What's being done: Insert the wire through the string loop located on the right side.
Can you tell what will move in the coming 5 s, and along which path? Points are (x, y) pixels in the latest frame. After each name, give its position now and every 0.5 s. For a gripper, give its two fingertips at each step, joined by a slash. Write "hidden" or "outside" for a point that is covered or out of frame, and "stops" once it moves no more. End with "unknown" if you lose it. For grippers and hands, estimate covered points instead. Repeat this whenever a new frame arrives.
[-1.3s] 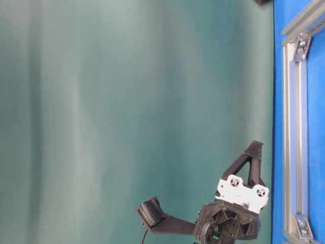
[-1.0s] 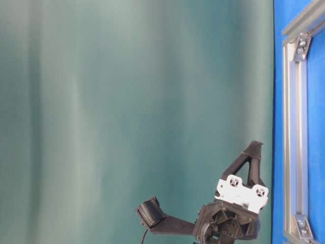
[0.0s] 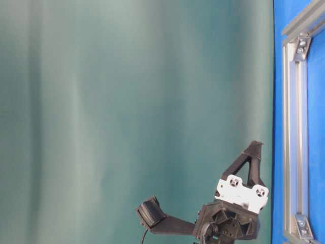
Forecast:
left gripper: (262, 143)/(259, 142) (262, 143)/(259, 142) (262, 143)/(259, 142) (262, 143)/(259, 142) (262, 143)/(259, 142) (262, 143)/(259, 142) (269, 138)/(266, 138) (276, 133)/(274, 133) (283, 129)/(281, 128) (306, 114)/(304, 114) (320, 83)/(317, 82)

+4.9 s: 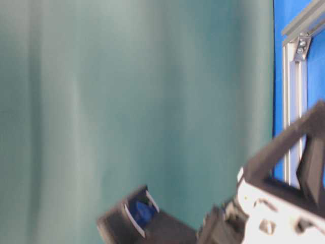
left gripper: (324, 103)/(322, 102) (304, 18)/(301, 18) outside outside outside outside outside outside outside outside outside

